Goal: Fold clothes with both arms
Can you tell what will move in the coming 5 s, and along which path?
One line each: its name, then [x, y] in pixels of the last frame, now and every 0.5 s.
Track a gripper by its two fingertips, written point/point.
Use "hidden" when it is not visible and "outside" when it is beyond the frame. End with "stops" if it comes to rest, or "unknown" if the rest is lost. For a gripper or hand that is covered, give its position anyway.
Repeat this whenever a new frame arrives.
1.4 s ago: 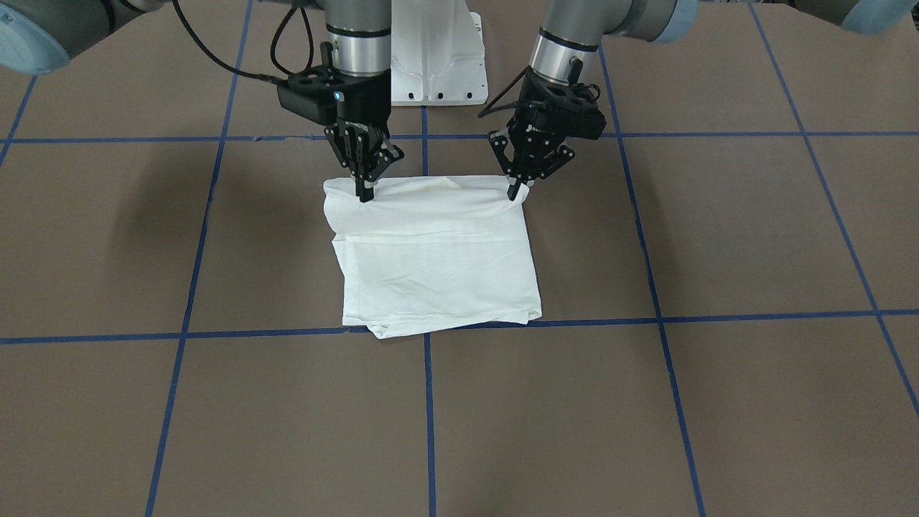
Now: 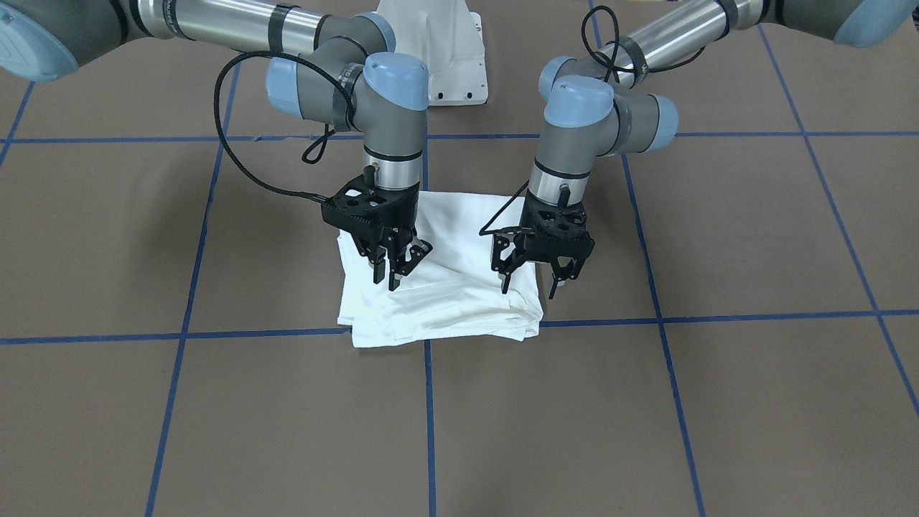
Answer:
white garment: [439, 269] [439, 269] [439, 269] [439, 269] [439, 269] [439, 269] [439, 269] [432, 274] [426, 280] stops
robot's left gripper: [546, 297]/[507, 292] [566, 284]/[514, 275] [576, 282]/[526, 266] [582, 280]/[533, 261] [584, 280]/[535, 261] [585, 280]/[535, 261] [586, 280]/[537, 262] [590, 279]/[540, 261] [588, 279]/[539, 261] [577, 291]/[526, 276] [555, 313]/[505, 304]
robot's right gripper: [392, 289]/[381, 284] [406, 292]/[362, 273] [419, 313]/[369, 293] [422, 328]/[376, 309] [406, 331]/[375, 317] [393, 333]/[371, 323] [389, 331]/[388, 330] [355, 344]/[355, 344] [350, 350]/[342, 346] [361, 358]/[315, 342] [333, 344]/[275, 333]

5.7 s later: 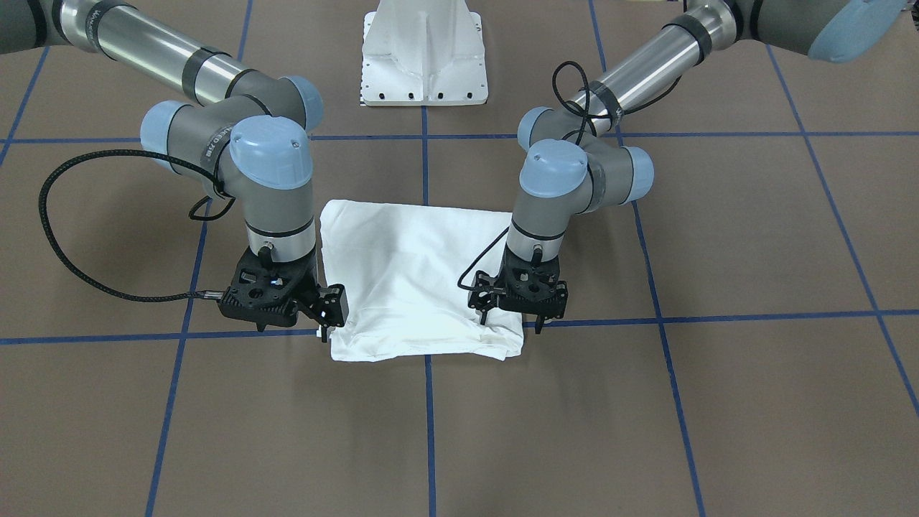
robot's left gripper: [535, 331]/[484, 324] [551, 362]/[498, 360] [569, 357]/[513, 353] [623, 251]/[562, 238] [786, 196]/[717, 176] outside/[859, 156] outside/[889, 136] outside/[899, 124] outside outside outside
robot's right gripper: [324, 339]/[266, 329] [324, 339]/[266, 329] [324, 327]/[266, 320] [253, 290]/[191, 290] [35, 253]/outside outside outside stops

